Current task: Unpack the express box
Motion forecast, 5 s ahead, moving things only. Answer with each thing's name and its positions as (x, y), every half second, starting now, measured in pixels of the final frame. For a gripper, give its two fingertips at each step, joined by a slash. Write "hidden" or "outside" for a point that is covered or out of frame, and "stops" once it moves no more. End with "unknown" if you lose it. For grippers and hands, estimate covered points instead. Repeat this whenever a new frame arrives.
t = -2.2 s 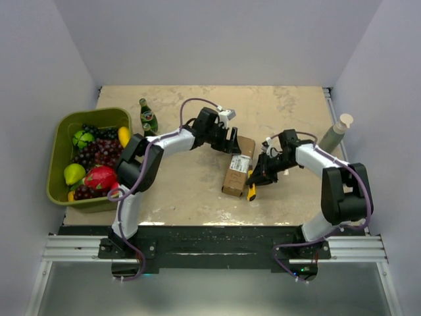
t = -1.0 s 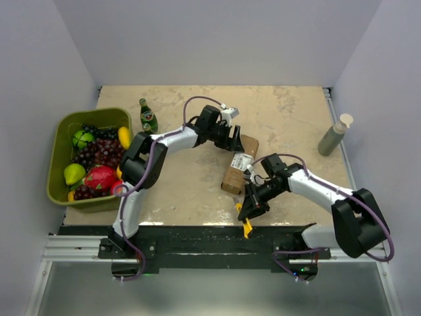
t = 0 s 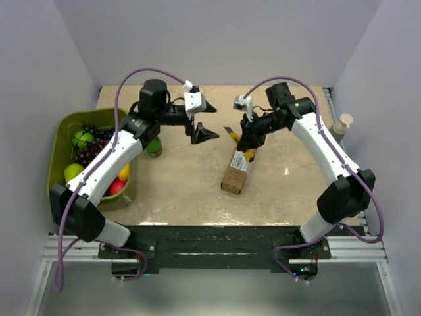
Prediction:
yellow utility knife: (241, 145) (240, 143) (241, 142) (242, 134) (242, 126) (243, 118) (241, 127) (240, 129) (240, 132) (239, 137) (239, 138)
robot's left gripper: (216, 111)/(219, 135) (224, 125)/(224, 141) (231, 130)/(231, 136) (231, 131)/(231, 131) (223, 125)/(223, 125) (223, 126)/(218, 138) (228, 117)/(227, 132) (236, 133)/(234, 140) (237, 131)/(236, 134) (232, 143)/(232, 143) (232, 143)/(232, 143)
robot's right gripper: (239, 147)/(239, 146) (237, 147)/(238, 145) (238, 146)/(238, 144) (237, 146)/(237, 144) (236, 132)/(237, 130) (240, 118)/(241, 116) (237, 129)/(238, 127) (236, 131)/(237, 128) (237, 133)/(238, 131) (239, 135)/(246, 122) (238, 138)/(244, 127)

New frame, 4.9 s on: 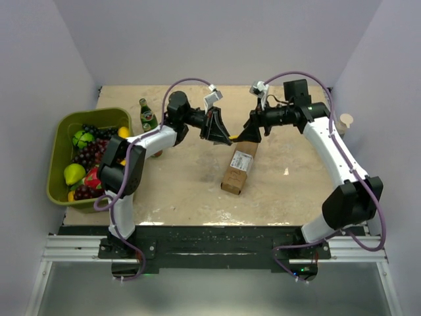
yellow utility knife: (239, 138) (239, 138) (239, 138) (239, 138) (239, 138) (239, 137) (240, 136) (244, 136) (257, 136) (275, 141) (280, 142)
robot's left gripper: (232, 142)/(232, 143) (232, 143)/(232, 143) (233, 143)/(232, 144) (233, 143)/(233, 144) (233, 143)/(232, 143) (233, 143)/(232, 143) (233, 141)/(233, 141) (233, 141)/(233, 142) (226, 125)/(232, 136) (208, 163)/(215, 178) (233, 178)/(234, 194)
robot's right gripper: (239, 137)/(244, 127) (238, 139)/(242, 130) (237, 141)/(241, 133) (237, 142)/(240, 136) (237, 143)/(240, 138) (236, 141)/(239, 136) (236, 140)/(238, 137) (236, 138)/(237, 138) (258, 135)/(260, 134) (271, 144)/(273, 144) (277, 142)/(279, 142)

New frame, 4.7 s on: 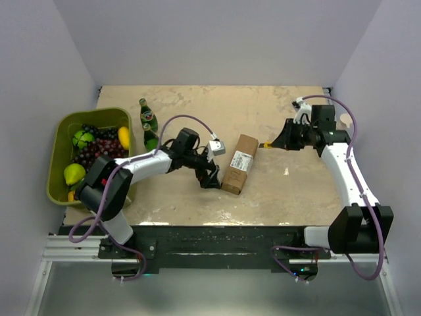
yellow utility knife: (278, 144) (281, 140) (280, 137) (279, 134) (279, 136) (280, 132) (280, 131) (278, 133) stops
robot's left gripper: (217, 171)/(221, 187) (229, 175)/(231, 190) (234, 133)/(245, 144) (233, 146)/(245, 154) stops
robot's right gripper: (274, 144)/(276, 145) (277, 140)/(278, 140) (274, 137)/(276, 137) (273, 134)/(275, 134) (272, 136)/(274, 136) (273, 135)/(275, 136) (275, 131)/(276, 131) (272, 134)/(274, 134) stops

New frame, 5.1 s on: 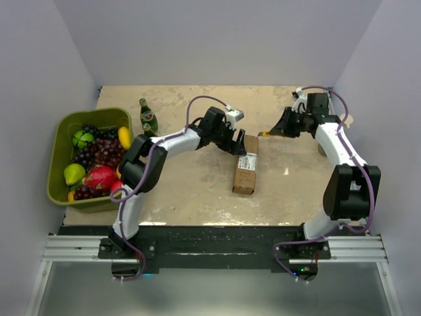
yellow utility knife: (277, 133) (278, 134) (277, 134) (276, 137) (274, 141) (272, 145) (272, 150) (271, 155) (270, 159) (268, 166) (268, 171)
robot's right gripper: (272, 133)/(273, 133) (272, 133)/(274, 133) (272, 134)/(273, 134) (271, 137)/(272, 137) (270, 141)/(272, 141) (270, 146)/(271, 147) (268, 152)/(270, 152) (267, 157)/(269, 157) (266, 161)/(267, 161) (264, 169)/(265, 169) (264, 173)/(265, 174)

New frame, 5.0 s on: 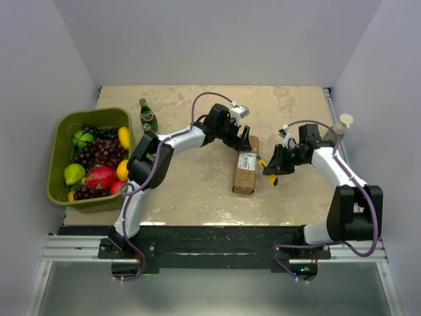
brown cardboard box: (246, 165) (246, 165) (245, 165) (242, 163) (239, 161) (239, 161) (238, 159) (240, 161) stops
yellow utility knife: (268, 171) (266, 175) (265, 179) (260, 187) (254, 193) (259, 187) (264, 183) (261, 187) stops
robot's left gripper: (238, 141)/(250, 149) (239, 133)/(251, 142) (239, 132)/(251, 141) (237, 130)/(250, 139) (237, 129)/(249, 138) (237, 128)/(249, 138) (227, 127)/(239, 139) (219, 152)/(229, 161) (212, 148)/(222, 156) (227, 166)/(238, 173) (227, 167)/(238, 173)
robot's right gripper: (264, 174)/(265, 174) (262, 177)/(263, 177) (261, 182)/(263, 182) (256, 189)/(258, 189) (251, 195)/(252, 196) (256, 188)/(257, 189) (262, 184)/(264, 185) (257, 189)/(259, 190) (262, 189)/(263, 189) stops

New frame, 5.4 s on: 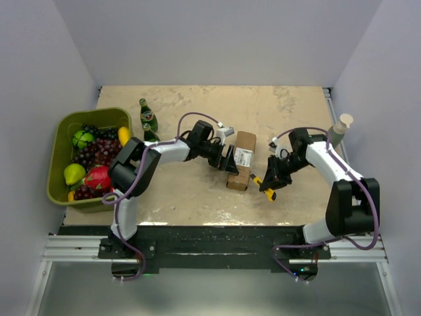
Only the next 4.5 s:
brown cardboard box: (241, 161) (241, 161) (241, 161) (241, 160) (240, 160) (240, 158) (241, 155) (241, 154) (237, 155) (230, 158)
yellow utility knife: (264, 187) (264, 187) (264, 187) (262, 189) (258, 193) (252, 199) (265, 173) (276, 149) (258, 137) (228, 129)
robot's left gripper: (228, 168)/(238, 173) (228, 168)/(238, 173) (228, 168)/(238, 173) (228, 167)/(239, 173) (229, 165)/(239, 171) (228, 159)/(237, 165) (227, 148)/(237, 157) (199, 149)/(210, 160) (214, 164)/(223, 177) (226, 177)/(232, 192)
robot's right gripper: (261, 190)/(262, 190) (262, 190)/(263, 190) (261, 189)/(262, 190) (260, 190)/(262, 190) (256, 193)/(258, 194) (249, 201)/(251, 202) (261, 171)/(262, 171) (276, 154)/(277, 154) (258, 137)/(260, 137) (227, 132)/(228, 132)

